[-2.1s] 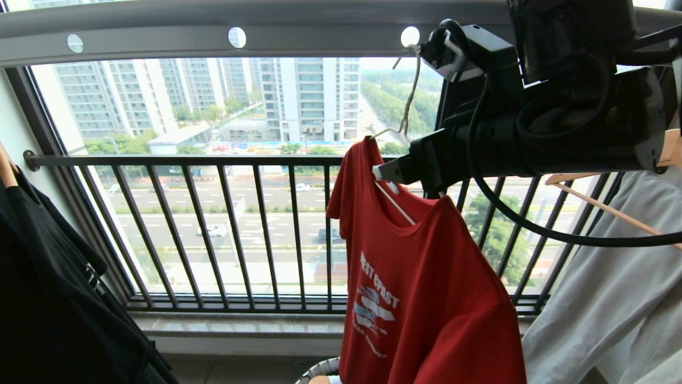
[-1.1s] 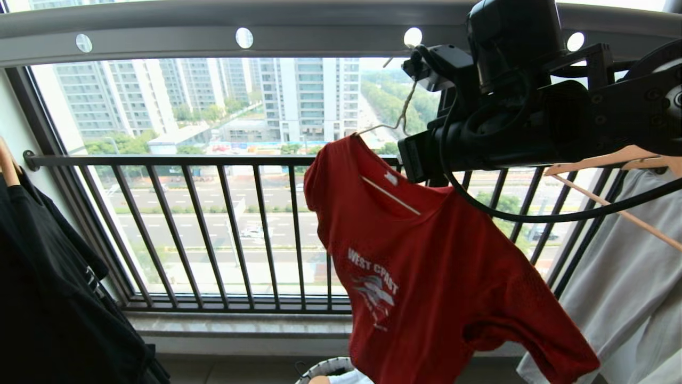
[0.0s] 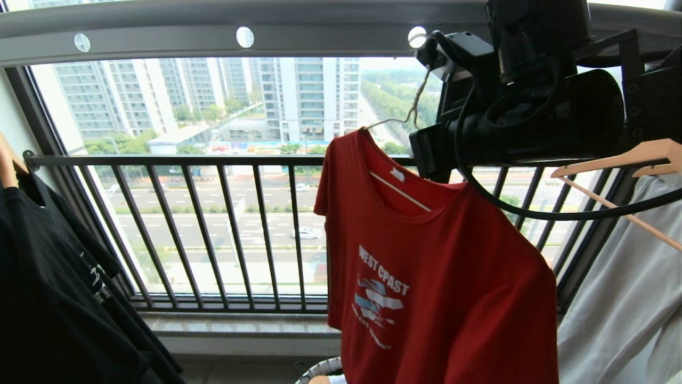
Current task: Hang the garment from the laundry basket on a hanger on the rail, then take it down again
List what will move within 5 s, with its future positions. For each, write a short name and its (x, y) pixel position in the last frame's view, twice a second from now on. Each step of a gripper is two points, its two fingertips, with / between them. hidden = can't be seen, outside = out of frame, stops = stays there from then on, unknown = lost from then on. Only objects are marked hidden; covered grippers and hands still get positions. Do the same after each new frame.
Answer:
red printed T-shirt: (437, 279) (437, 277) (437, 275) (428, 268) (421, 263) (431, 280) (441, 296) (425, 301) (422, 299) (428, 296) (419, 291)
white wire hanger: (420, 164) (422, 162) (425, 159) (419, 152) (414, 149) (426, 171) (438, 193) (433, 208) (433, 209) (436, 205) (432, 195)
robot's right gripper: (414, 150)/(417, 149) (424, 146)/(426, 145) (430, 161)/(433, 160) (417, 136)/(420, 136) (412, 127)/(415, 126) (422, 139)/(425, 138) (432, 175)/(435, 174) (432, 197)/(435, 195) (430, 196)/(433, 195) (432, 192)/(434, 190) (431, 181)/(434, 180)

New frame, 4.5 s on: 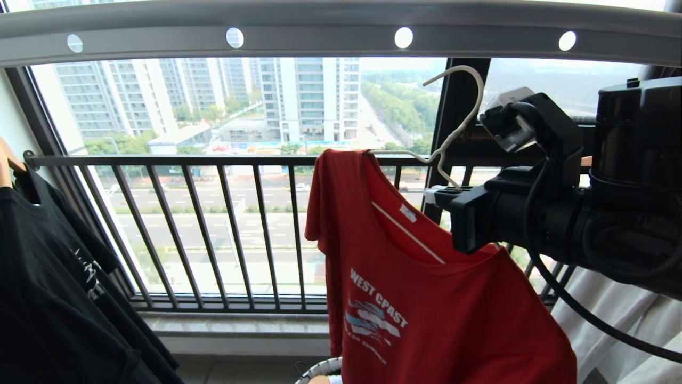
red printed T-shirt: (428, 295) (418, 290) (417, 293) (415, 297) (409, 302) (404, 307) (395, 313) (391, 314) (390, 314) (389, 313) (389, 307)
white wire hanger: (436, 205) (432, 195) (431, 197) (425, 203) (414, 212) (404, 221) (396, 228) stops
robot's left gripper: outside outside outside (42, 261)/(44, 262) (234, 237)/(235, 238) (292, 219)/(309, 222) (284, 197)/(323, 200) (287, 206)/(333, 212) (278, 193)/(328, 199) (287, 193)/(314, 196) (290, 179)/(292, 179)
robot's right gripper: (432, 192)/(435, 190) (431, 181)/(434, 180) (430, 186)/(433, 185) (425, 191)/(428, 190) (416, 200)/(418, 199) (407, 207)/(410, 206) (396, 220)/(399, 218) stops

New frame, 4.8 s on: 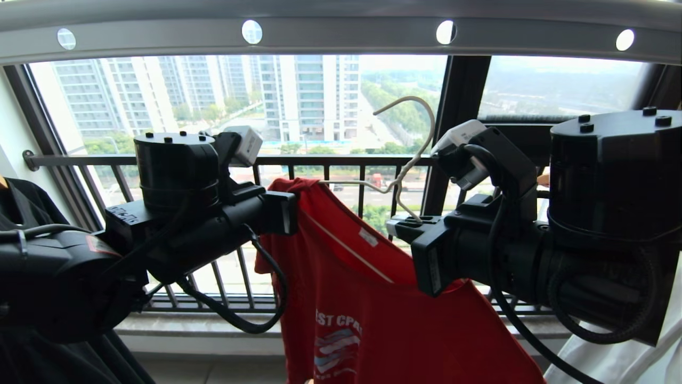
red printed T-shirt: (389, 313) (390, 300) (390, 290) (378, 281) (378, 280) (385, 287) (388, 295) (386, 302) (387, 313) (385, 319) (381, 322)
white wire hanger: (393, 229) (394, 221) (394, 219) (393, 214) (395, 213) (397, 213) (394, 197) (384, 183) (376, 174) stops
robot's left gripper: (296, 192)/(298, 192) (285, 171)/(287, 171) (274, 158)/(276, 157) (260, 144)/(262, 144) (255, 145)/(256, 144) (266, 162)/(267, 161) (286, 178)/(287, 177) (305, 179)/(307, 179) (328, 215)/(330, 215) (351, 285)/(353, 286) (340, 355)/(341, 357)
robot's right gripper: (393, 222)/(395, 220) (406, 215)/(408, 214) (410, 214)/(412, 213) (411, 214)/(413, 212) (412, 212)/(415, 211) (413, 211)/(415, 210) (405, 193)/(408, 192) (393, 182)/(396, 181) (385, 170)/(388, 170) (381, 169)/(383, 168) (379, 163)/(382, 163)

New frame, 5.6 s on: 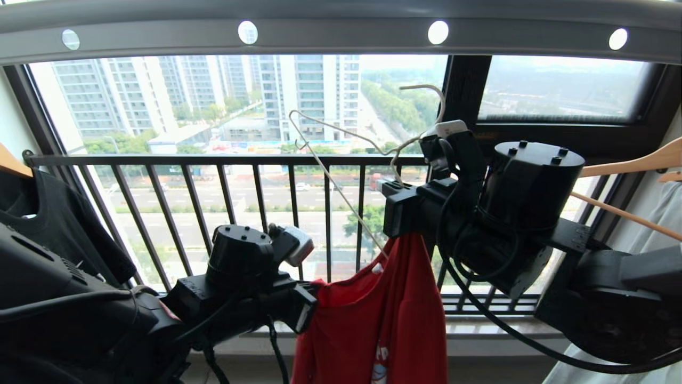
red printed T-shirt: (375, 325) (378, 327) (379, 331) (310, 369) (302, 370) (323, 363) (312, 354) (314, 354) (322, 365) (330, 376) (332, 380)
white wire hanger: (376, 185) (372, 178) (370, 169) (381, 152) (384, 158) (389, 167) (395, 166) (401, 162) (401, 160) (402, 158) (404, 168)
robot's left gripper: (320, 284)/(321, 285) (334, 337)/(335, 338) (310, 364)/(311, 366) (291, 383)/outside (309, 331)/(310, 333) (304, 312)/(305, 313) (309, 305)/(310, 307) (319, 297)/(320, 298) (321, 292)/(322, 293) (311, 299)/(325, 315) (296, 297)/(313, 317)
robot's right gripper: (381, 182)/(384, 181) (371, 177)/(374, 176) (372, 164)/(375, 164) (381, 147)/(383, 147) (381, 152)/(384, 152) (385, 166)/(388, 166) (393, 164)/(396, 163) (398, 160)/(401, 160) (401, 157)/(403, 157) (400, 158)/(403, 158) (398, 169)/(401, 169)

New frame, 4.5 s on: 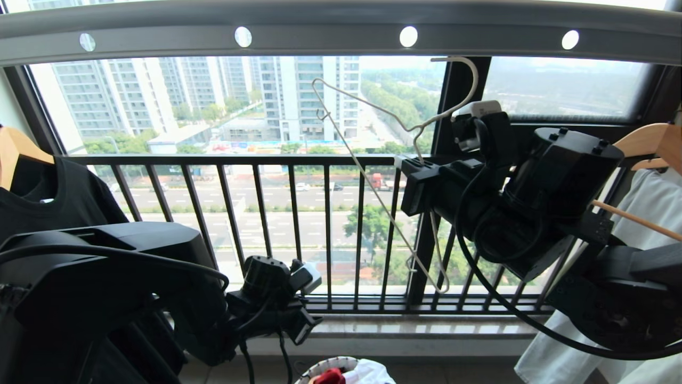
white wire hanger: (402, 158) (404, 169) (412, 182) (434, 169) (436, 158) (425, 150) (411, 155) (419, 150) (428, 152) stops
robot's left gripper: (310, 299)/(325, 316) (295, 295)/(312, 314) (291, 267)/(292, 268) (271, 242)/(273, 243) (263, 240)/(264, 242) (249, 221)/(250, 223) (236, 211)/(238, 213) (229, 204)/(231, 205) (222, 195)/(224, 197) (221, 194)/(223, 196) (216, 191)/(217, 193)
robot's right gripper: (400, 158)/(403, 158) (398, 171)/(401, 170) (406, 180)/(409, 179) (433, 165)/(436, 164) (435, 154)/(438, 152) (418, 151)/(421, 149) (400, 149)/(404, 148) (412, 142)/(415, 141) (421, 147)/(424, 146) (424, 143)/(427, 141) (410, 151)/(413, 149)

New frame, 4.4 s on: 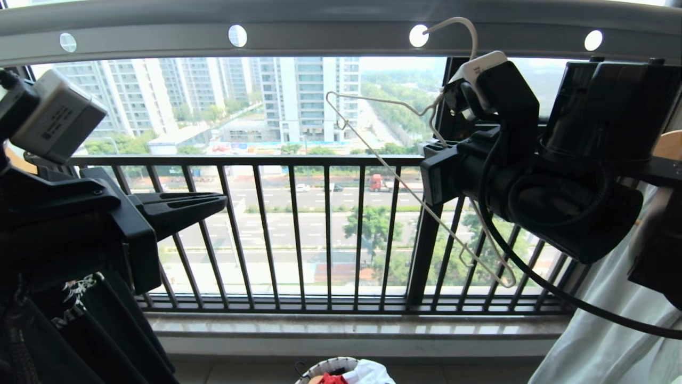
white wire hanger: (432, 150) (427, 152) (422, 154) (418, 157) (416, 162) (413, 167) (424, 187) (433, 186) (438, 192) (420, 184) (406, 176)
robot's left gripper: (221, 194)/(223, 196) (216, 191)/(218, 193) (211, 188)/(213, 190) (207, 186)/(209, 188) (203, 185)/(205, 187) (198, 184)/(200, 186) (200, 187)/(202, 189) (205, 191)/(206, 193) (228, 214)/(230, 216) (182, 280)/(183, 282) outside/(1, 310)
robot's right gripper: (425, 145)/(429, 143) (411, 152)/(414, 151) (411, 137)/(414, 135) (418, 141)/(420, 139) (411, 144)/(414, 142) (405, 149)/(407, 147) (420, 169)/(424, 165) (415, 182)/(452, 146) (540, 171)/(591, 128) outside outside

